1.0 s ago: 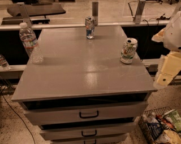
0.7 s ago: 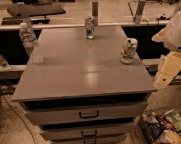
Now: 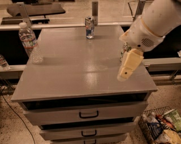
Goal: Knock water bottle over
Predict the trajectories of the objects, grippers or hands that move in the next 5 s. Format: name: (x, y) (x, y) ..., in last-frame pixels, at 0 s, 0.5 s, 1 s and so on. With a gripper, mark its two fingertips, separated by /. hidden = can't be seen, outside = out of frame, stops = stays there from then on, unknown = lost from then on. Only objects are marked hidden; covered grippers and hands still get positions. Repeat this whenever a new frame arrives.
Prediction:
clear plastic water bottle: (31, 44) (31, 44) (31, 44) (31, 44) (31, 44) (31, 44) (31, 44) (31, 44) (31, 44) (36, 39) (47, 32)
robot gripper: (121, 80)/(120, 38) (95, 71)/(97, 32) (84, 69)/(89, 31) (72, 67)/(79, 30) (57, 64)/(65, 30) (43, 61)/(52, 30) (33, 59)/(43, 30) (26, 56)/(36, 33) (22, 51)/(29, 38) (29, 45)/(33, 35) (42, 39)/(44, 29)

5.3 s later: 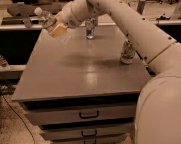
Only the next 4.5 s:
clear plastic water bottle: (54, 27) (61, 33) (66, 41) (66, 49) (67, 55) (69, 56) (69, 52) (69, 52) (69, 53) (70, 55)
robot gripper: (50, 35)/(51, 25) (60, 42)/(59, 31) (66, 50)/(65, 39) (68, 57)/(67, 46) (69, 63)/(67, 51) (72, 68)/(66, 46) (76, 68)/(70, 38) (85, 62)/(83, 31) (94, 56)/(97, 24) (101, 52)/(108, 21)

